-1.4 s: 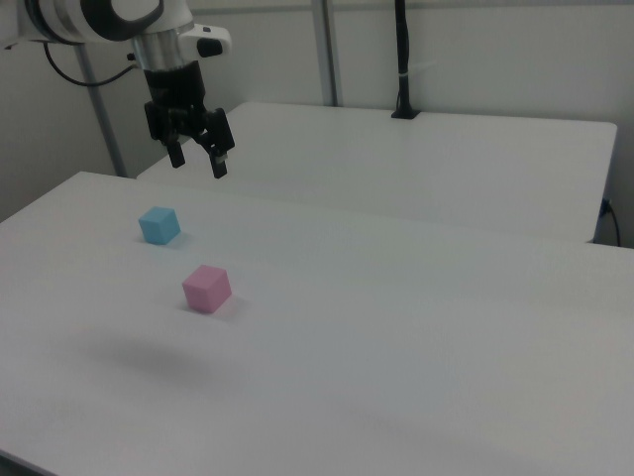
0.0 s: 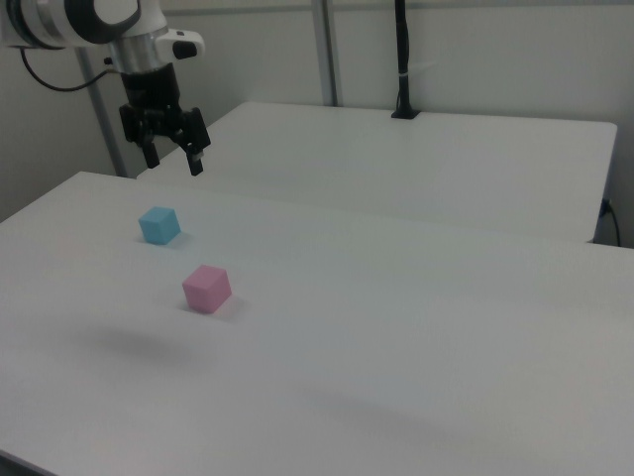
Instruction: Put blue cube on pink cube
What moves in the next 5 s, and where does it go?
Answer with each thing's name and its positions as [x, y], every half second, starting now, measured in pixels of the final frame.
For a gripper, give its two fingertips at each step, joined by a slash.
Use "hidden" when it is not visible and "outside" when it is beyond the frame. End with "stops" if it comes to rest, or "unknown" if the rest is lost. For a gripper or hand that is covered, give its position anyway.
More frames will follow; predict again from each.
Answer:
blue cube: [160, 225] [160, 225] [160, 225] [160, 225] [160, 225] [158, 220] [154, 200] [149, 180] [146, 165] [147, 169] [147, 173]
gripper: [197, 175]/[157, 168] [182, 173]/[145, 169] [171, 174]/[137, 168] [176, 205]/[146, 199] [170, 213]/[140, 205] [170, 220]/[140, 213] [172, 225]/[148, 220] [169, 214]/[150, 210] [153, 156]/[134, 152] [148, 147]/[129, 144] [151, 163]/[130, 157]

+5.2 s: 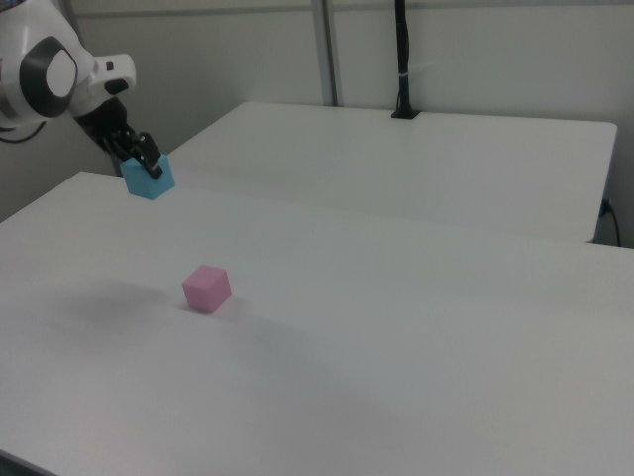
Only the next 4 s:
blue cube: [148, 175] [169, 212] [190, 248] [205, 260] [209, 257] [202, 262] stops
gripper: [158, 175]/[137, 168] [189, 221]/[167, 217] [203, 257]/[180, 252] [217, 260]/[195, 255] [220, 260]/[199, 254] [211, 262]/[191, 255] [214, 261]/[182, 250] [204, 227]/[172, 217] [202, 194]/[163, 189]

